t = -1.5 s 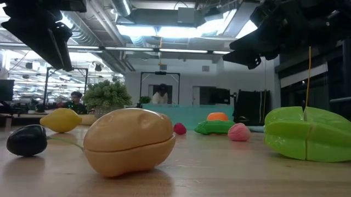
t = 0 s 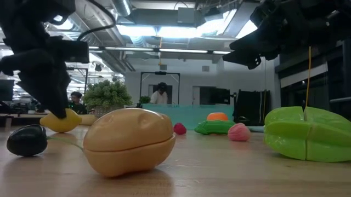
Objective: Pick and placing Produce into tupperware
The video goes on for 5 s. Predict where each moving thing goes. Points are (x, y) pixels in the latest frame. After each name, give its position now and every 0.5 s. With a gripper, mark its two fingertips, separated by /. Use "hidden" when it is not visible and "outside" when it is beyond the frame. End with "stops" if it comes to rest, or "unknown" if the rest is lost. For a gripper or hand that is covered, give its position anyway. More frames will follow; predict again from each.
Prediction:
yellow toy lemon: (61, 120) (61, 120) (61, 120) (59, 120) (59, 120) (64, 105) (70, 77) (76, 49) (75, 32) (76, 32) (88, 43)
robot's left gripper: (69, 116)/(64, 118) (70, 122)/(65, 124) (69, 133)/(62, 138) (69, 132)/(63, 135) (69, 132)/(63, 135) (77, 114)/(71, 114) (94, 62)/(91, 56) (98, 52)/(92, 45) (91, 31)/(76, 21) (92, 31)/(78, 20) (106, 47)/(102, 40)

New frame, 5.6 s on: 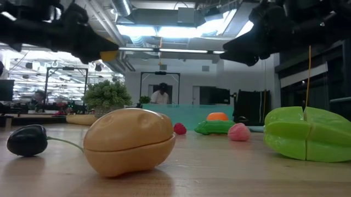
yellow toy lemon: (106, 49) (135, 59) (161, 61) (167, 63) (168, 61) (175, 79) (175, 108) (175, 118) stops
robot's left gripper: (120, 55)/(120, 50) (145, 63)/(149, 59) (169, 63)/(174, 60) (174, 73)/(179, 71) (176, 68)/(179, 65) (181, 87)/(185, 85) (179, 113)/(182, 113) (178, 117)/(181, 116) (179, 101)/(181, 101) (171, 58)/(172, 55) (147, 46)/(146, 41)
robot's right gripper: (222, 47)/(219, 56) (221, 49)/(218, 57) (221, 49)/(219, 57) (221, 49)/(219, 57) (221, 50)/(219, 58) (221, 52)/(219, 60) (222, 54)/(219, 61) (222, 55)/(220, 62) (222, 55)/(220, 62) (227, 58)/(222, 65) (234, 61)/(226, 71)

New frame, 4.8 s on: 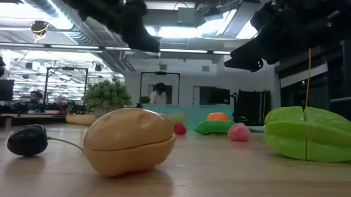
green toy pea pod: (216, 127) (216, 127) (216, 127) (216, 127) (216, 127) (216, 127) (215, 127) (213, 127) (210, 127) (208, 108) (208, 76)
robot's left gripper: (158, 50)/(157, 45) (136, 44)/(132, 37) (122, 49)/(114, 42) (116, 54)/(106, 46) stops
robot's right gripper: (231, 55)/(224, 65) (233, 67)/(225, 77) (220, 69)/(212, 79) (225, 98)/(219, 97) (219, 85)/(216, 88) (226, 118)/(221, 116) (224, 139)/(220, 134) (222, 139)/(220, 135) (220, 137)/(219, 135) (210, 121)/(210, 121) (202, 89)/(203, 90)

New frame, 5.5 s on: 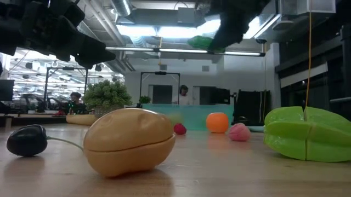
green toy pea pod: (207, 44) (221, 57) (230, 47) (235, 45) (237, 50) (230, 56) (216, 60) (201, 66) (195, 75) (198, 82) (199, 83)
robot's right gripper: (211, 50)/(212, 53) (220, 59)/(221, 63) (229, 50)/(228, 54) (236, 50)/(235, 54) (234, 58)/(235, 61) (232, 62)/(234, 65) (211, 63)/(215, 65) (196, 68)/(200, 70) (192, 82)/(195, 83) (199, 80)/(202, 82) (199, 71)/(201, 73)

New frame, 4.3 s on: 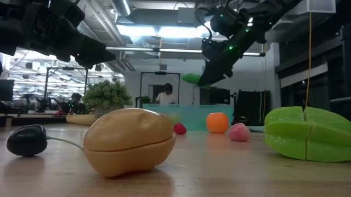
yellow toy lemon: (175, 119) (175, 119) (175, 119) (175, 119) (174, 119) (172, 119) (169, 119) (167, 119) stops
green toy pea pod: (197, 81) (198, 83) (199, 85) (198, 91) (196, 109) (195, 120) (195, 122) stops
robot's right gripper: (199, 85)/(201, 86) (199, 71)/(201, 73) (200, 76)/(202, 78) (199, 94)/(201, 95) (197, 115)/(199, 115) (197, 118)/(199, 119) (193, 108)/(196, 109) (181, 92)/(185, 95) (180, 75)/(184, 77) (195, 45)/(196, 50) (208, 60)/(206, 64)

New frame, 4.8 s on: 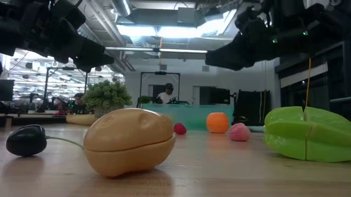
robot's left gripper: (114, 60)/(104, 51) (118, 58)/(115, 48) (116, 61)/(124, 54) (110, 76)/(122, 76) (104, 97)/(117, 99) (104, 98)/(118, 100) (105, 97)/(119, 99) (109, 94)/(123, 96) (110, 96)/(125, 98) (105, 101)/(125, 101) (107, 110)/(128, 113)

